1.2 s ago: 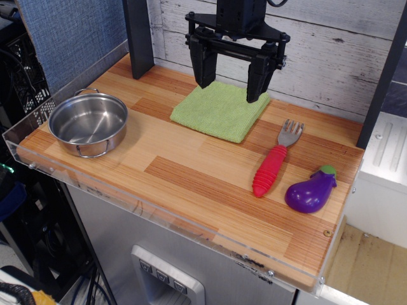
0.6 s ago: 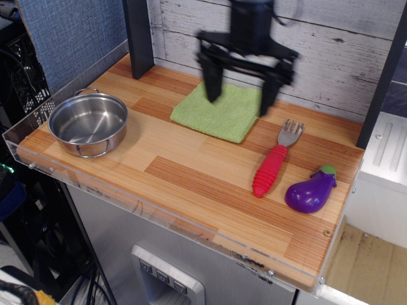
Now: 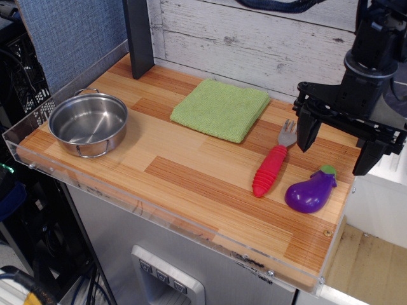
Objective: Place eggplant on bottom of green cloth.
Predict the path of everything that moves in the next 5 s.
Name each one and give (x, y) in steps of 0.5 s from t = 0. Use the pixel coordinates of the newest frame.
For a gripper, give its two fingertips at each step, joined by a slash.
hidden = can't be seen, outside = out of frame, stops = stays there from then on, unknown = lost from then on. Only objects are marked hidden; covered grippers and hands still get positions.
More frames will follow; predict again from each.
purple toy eggplant: (312, 191) (312, 191) (312, 191) (311, 191) (308, 189) (308, 189) (308, 189) (308, 189) (305, 194) (302, 202) (299, 209)
black robot gripper: (303, 151)/(358, 175) (296, 160)/(346, 188) (292, 169)/(337, 196) (290, 173)/(331, 199) (294, 166)/(335, 189) (299, 163)/(338, 184) (304, 165)/(338, 184) (310, 166)/(338, 184) (316, 175)/(337, 188) (314, 182)/(334, 196) (312, 190)/(332, 203)

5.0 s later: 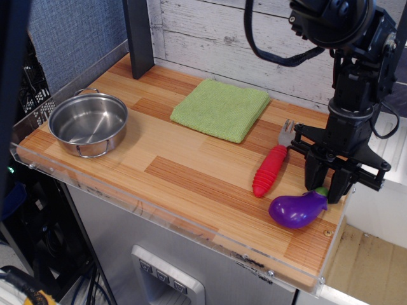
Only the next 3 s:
purple toy eggplant: (299, 209) (291, 180) (203, 162) (123, 148) (125, 128) (179, 107) (207, 123)
black robot gripper: (312, 190)/(332, 203) (305, 160)/(326, 171) (220, 141)/(239, 150) (139, 125)/(157, 133) (132, 107)/(150, 112) (183, 88)/(202, 93) (208, 98)/(231, 101)

